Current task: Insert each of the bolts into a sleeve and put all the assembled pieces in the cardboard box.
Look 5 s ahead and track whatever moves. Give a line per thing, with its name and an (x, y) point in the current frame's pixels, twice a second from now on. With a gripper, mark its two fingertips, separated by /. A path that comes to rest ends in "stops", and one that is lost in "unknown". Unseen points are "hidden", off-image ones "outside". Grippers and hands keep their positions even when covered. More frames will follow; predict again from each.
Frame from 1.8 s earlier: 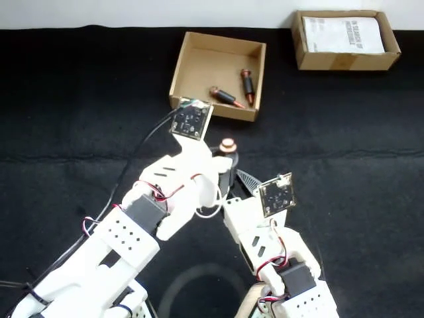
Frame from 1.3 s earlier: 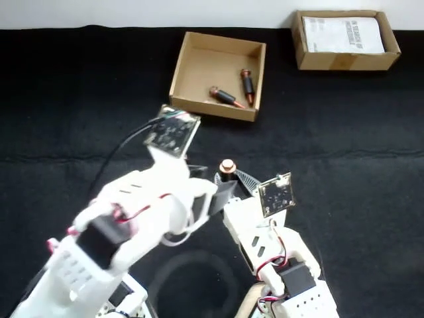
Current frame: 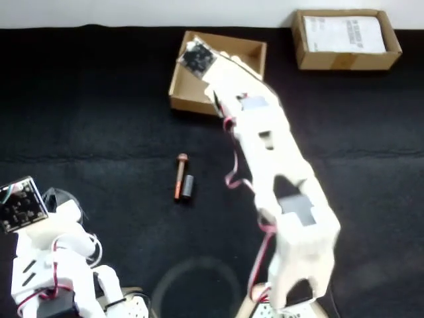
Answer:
black sleeve: (187, 186) (187, 186) (187, 186) (187, 186) (187, 186) (187, 186) (187, 186) (187, 186) hidden (290, 180) (301, 178)
left gripper: (50, 189)/(56, 189) (52, 196)/(57, 195) (53, 202)/(59, 201) (66, 214)/(73, 213) (74, 221)/(80, 220) (76, 222)/(81, 221) (76, 222)/(81, 221) (76, 222)/(81, 221) (76, 222)/(81, 221) (65, 207)/(72, 206) (81, 189)/(87, 188)
right gripper: (230, 86)/(241, 78) (228, 83)/(244, 78) (226, 81)/(246, 77) (207, 120)/(230, 115) (192, 158)/(214, 154) (184, 183)/(204, 179) (182, 188)/(198, 186) (183, 180)/(196, 179) (212, 145)/(227, 143) (258, 159)/(278, 158) (290, 172)/(310, 174)

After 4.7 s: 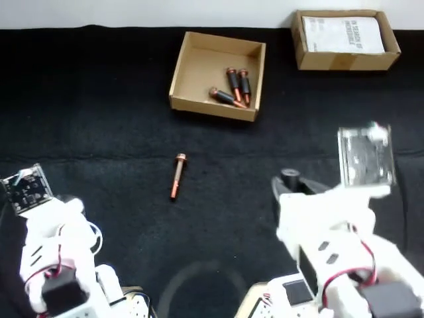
copper bolt: (178, 175) (178, 175) (178, 175) (178, 175) (178, 175) (178, 175) (176, 174) (180, 166) (197, 148) (195, 147) (191, 157)
black sleeve: (290, 180) (298, 175) (299, 174) (312, 177) (319, 179) (320, 177) (320, 177) (303, 177) (262, 179) (231, 182) (222, 186)
left gripper: (58, 197)/(66, 196) (82, 184)/(96, 182) (107, 179)/(133, 179) (149, 177)/(177, 180) (163, 162)/(194, 166) (160, 165)/(187, 170) (164, 169)/(184, 173) (178, 156)/(188, 159) (194, 138)/(205, 142) (192, 137)/(204, 141) (187, 144)/(200, 149)
right gripper: (277, 178)/(299, 178) (287, 169)/(307, 171) (289, 167)/(308, 169) (303, 170)/(320, 174) (310, 171)/(328, 176) (311, 169)/(329, 174) (311, 169)/(329, 174) (295, 170)/(312, 174) (252, 174)/(269, 174) (221, 179)/(238, 176) (213, 184)/(229, 180)

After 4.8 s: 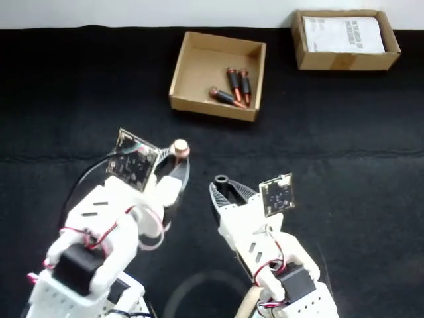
copper bolt: (178, 162) (212, 150) (218, 159) (223, 168) (229, 177) (235, 178) (240, 138) hidden hidden hidden hidden
black sleeve: (223, 185) (222, 186) (224, 184) (227, 181) (229, 178) (235, 178) (240, 138) hidden hidden hidden hidden
left gripper: (174, 150)/(186, 154) (208, 136)/(221, 140) (210, 150)/(221, 156) (213, 164)/(222, 171) (215, 178)/(223, 187) (174, 171)/(194, 189) (115, 155)/(122, 155) (101, 167)/(108, 167) (89, 184)/(96, 183) (86, 192)/(92, 191) (86, 192)/(93, 191)
right gripper: (213, 184)/(229, 180) (213, 184)/(229, 180) (215, 182)/(231, 178) (218, 179)/(233, 176) (220, 177)/(236, 174) (223, 172)/(242, 168) (229, 132)/(246, 125) (225, 102)/(237, 94) (225, 93)/(234, 83) (224, 93)/(237, 82) (229, 81)/(248, 72)

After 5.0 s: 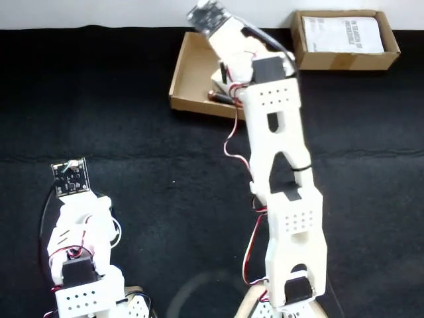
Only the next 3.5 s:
left gripper: (86, 192)/(93, 191) (86, 192)/(93, 191) (97, 204)/(104, 203) (108, 215)/(115, 215) (112, 222)/(119, 223) (116, 229)/(123, 230) (109, 230)/(115, 230) (109, 230)/(115, 230)
right gripper: (229, 81)/(248, 72) (283, 73)/(308, 71) (283, 129)/(307, 128) (284, 185)/(306, 184) (279, 213)/(297, 211) (275, 240)/(289, 238) (281, 251)/(288, 252) (282, 251)/(289, 252)

